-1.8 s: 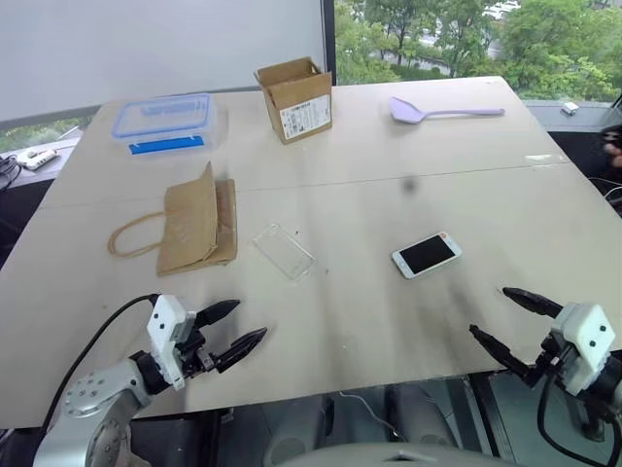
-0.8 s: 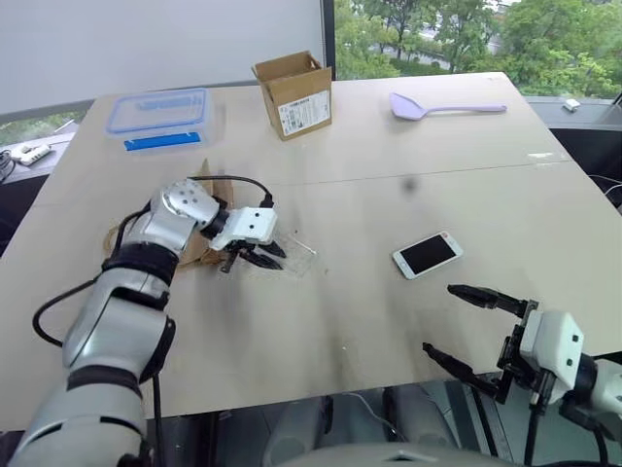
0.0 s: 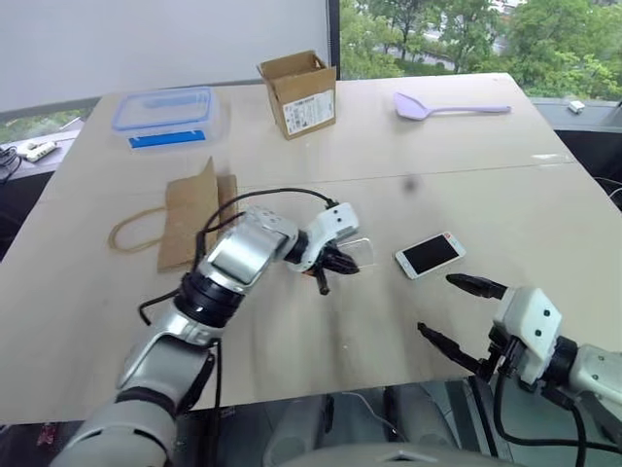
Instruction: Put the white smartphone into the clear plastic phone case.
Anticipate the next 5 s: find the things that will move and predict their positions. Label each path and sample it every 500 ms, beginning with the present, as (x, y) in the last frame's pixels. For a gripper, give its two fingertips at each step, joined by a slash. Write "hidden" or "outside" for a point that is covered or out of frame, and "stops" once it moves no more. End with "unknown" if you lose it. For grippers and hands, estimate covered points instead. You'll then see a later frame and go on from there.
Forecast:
white smartphone: (429, 255) (429, 255) (429, 255) (429, 255) (426, 254) (426, 255) (431, 252) (431, 246) (428, 245) (424, 244) (407, 244)
clear plastic phone case: (341, 256) (356, 253) (348, 257) (349, 257) (348, 257) (348, 257) (355, 257) (359, 258) (357, 257) (353, 257) (341, 251)
left gripper: (358, 268)/(359, 271) (374, 268)/(377, 273) (340, 238)/(357, 271) (320, 255)/(337, 292) (305, 276)/(322, 316) (296, 294)/(315, 337) (293, 297)/(313, 339) (298, 294)/(318, 336) (298, 296)/(318, 338) (297, 293)/(317, 335) (290, 280)/(311, 323)
right gripper: (446, 277)/(418, 325) (448, 282)/(420, 328) (462, 256)/(444, 303) (443, 237)/(441, 280) (428, 227)/(436, 267) (426, 231)/(434, 269) (446, 240)/(447, 278) (459, 256)/(454, 293) (466, 250)/(456, 287) (453, 259)/(445, 296) (408, 260)/(408, 304)

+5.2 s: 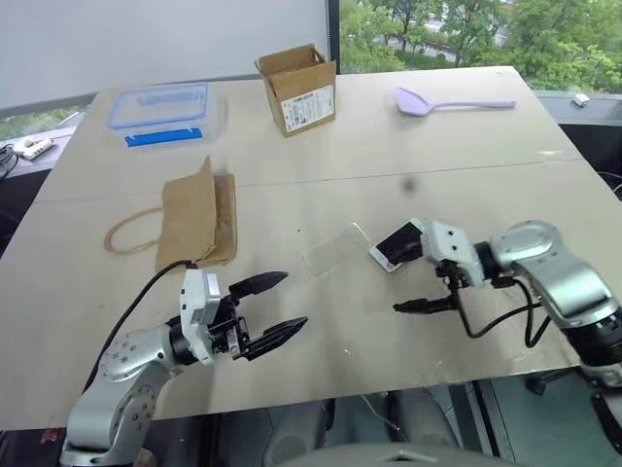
white smartphone: (400, 244) (397, 244) (388, 243) (386, 243) (384, 243) (384, 248) (385, 268) (377, 275) (381, 275) (390, 280) (412, 253)
clear plastic phone case: (336, 249) (332, 249) (326, 249) (323, 250) (319, 251) (320, 252) (330, 251) (329, 249) (332, 249) stops
left gripper: (288, 274)/(308, 318) (291, 274)/(309, 320) (284, 290)/(308, 335) (284, 284)/(309, 329) (286, 280)/(311, 325) (288, 280)/(311, 324) (289, 281)/(313, 325) (290, 274)/(311, 318) (290, 272)/(309, 316) (295, 265)/(319, 302) (317, 261)/(342, 292)
right gripper: (391, 260)/(394, 307) (392, 230)/(406, 270) (376, 224)/(395, 259) (384, 231)/(393, 255) (390, 234)/(390, 242) (395, 222)/(394, 229) (409, 245)/(407, 266) (389, 242)/(385, 282) (388, 259)/(384, 293) (398, 266)/(393, 301) (424, 242)/(411, 277)

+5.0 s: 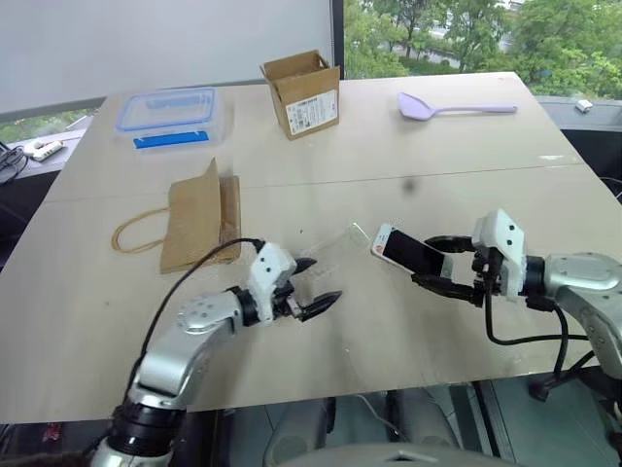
white smartphone: (412, 253) (401, 226) (396, 231) (402, 249) (388, 271) (384, 277) (383, 281) (383, 278) (383, 275) (386, 279) (386, 280)
clear plastic phone case: (336, 249) (337, 249) (338, 249) (353, 266) (369, 283) (372, 281) stops
left gripper: (317, 261)/(342, 292) (324, 253)/(348, 283) (332, 258)/(339, 268) (345, 279)/(345, 285) (350, 272)/(349, 321) (331, 271)/(337, 314) (315, 272)/(328, 313) (317, 271)/(330, 311) (319, 270)/(333, 308) (322, 270)/(338, 308) (326, 269)/(341, 306)
right gripper: (424, 242)/(411, 277) (416, 215)/(398, 251) (409, 222)/(393, 254) (414, 236)/(400, 272) (396, 256)/(390, 293) (392, 260)/(388, 297) (391, 264)/(389, 300) (390, 261)/(388, 296) (390, 259)/(388, 293) (393, 263)/(391, 297) (393, 264)/(391, 298)

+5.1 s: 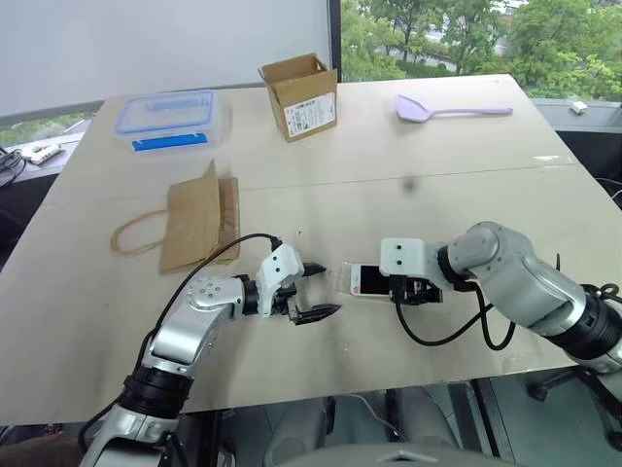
white smartphone: (386, 280) (382, 281) (381, 283) (380, 284) (381, 289) (381, 295) (383, 294) (382, 290) (389, 272) stops
clear plastic phone case: (374, 280) (373, 281) (368, 290) (369, 290) (370, 291) (371, 294) (373, 293) (373, 290) (382, 276) stops
left gripper: (327, 269)/(342, 306) (327, 270)/(342, 308) (326, 269)/(338, 308) (324, 270)/(334, 304) (324, 272)/(332, 297) (325, 272)/(333, 298) (327, 272)/(336, 297) (325, 275)/(334, 300) (327, 275)/(336, 300) (335, 270)/(345, 294) (336, 274)/(346, 298)
right gripper: (393, 264)/(391, 298) (391, 256)/(389, 305) (390, 259)/(385, 283) (370, 257)/(369, 261) (381, 261)/(381, 265) (383, 274)/(383, 279) (395, 318)/(394, 323) (390, 326)/(389, 330) (404, 294)/(404, 299) (385, 276)/(385, 281) (370, 262)/(369, 266)

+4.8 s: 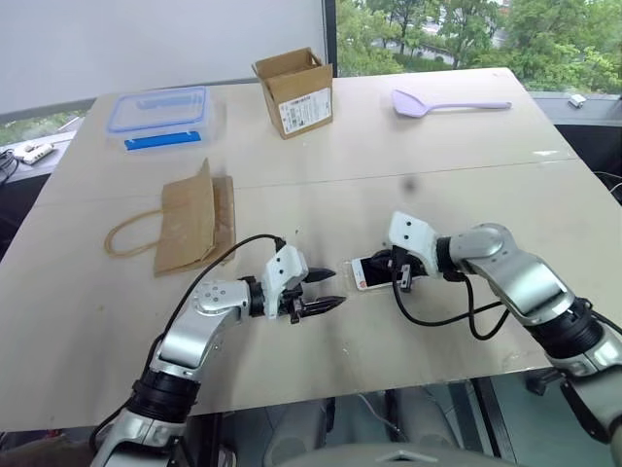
left gripper: (336, 273)/(346, 298) (335, 275)/(346, 299) (334, 276)/(344, 300) (332, 277)/(343, 301) (327, 279)/(338, 303) (324, 280)/(336, 304) (324, 280)/(336, 303) (328, 276)/(339, 299) (328, 275)/(340, 299) (332, 275)/(343, 299) (329, 270)/(339, 294)
right gripper: (371, 258)/(370, 263) (368, 268)/(367, 271) (360, 264)/(359, 268) (353, 259)/(352, 263) (353, 260)/(352, 264) (354, 262)/(353, 265) (356, 275)/(355, 279) (390, 218)/(390, 221) (409, 230)/(409, 234) (413, 248)/(413, 252) (432, 249)/(432, 253)

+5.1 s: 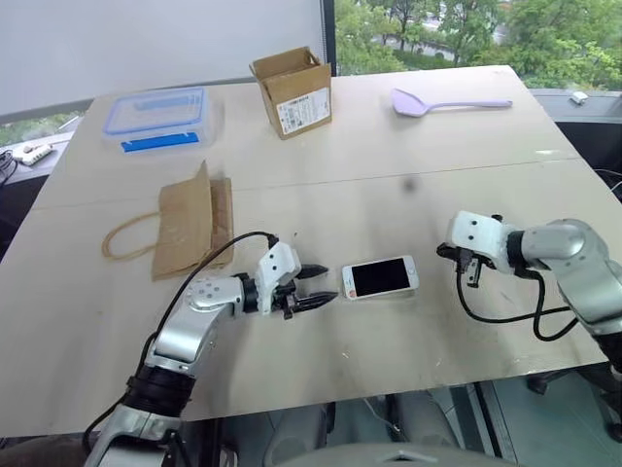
left gripper: (328, 269)/(338, 293) (330, 266)/(340, 289) (330, 266)/(341, 289) (330, 266)/(341, 289) (331, 268)/(342, 291) (331, 267)/(343, 291) (330, 267)/(341, 290) (326, 265)/(336, 288) (325, 263)/(336, 286) (325, 257)/(336, 278) (348, 269)/(351, 277)
right gripper: (437, 248)/(436, 252) (403, 276)/(403, 280) (384, 260)/(384, 264) (351, 263)/(351, 267) (350, 268)/(349, 272) (360, 267)/(360, 270) (398, 252)/(398, 256) (412, 272)/(412, 276) (409, 277)/(409, 281) (416, 268)/(415, 272) (412, 263)/(412, 267)

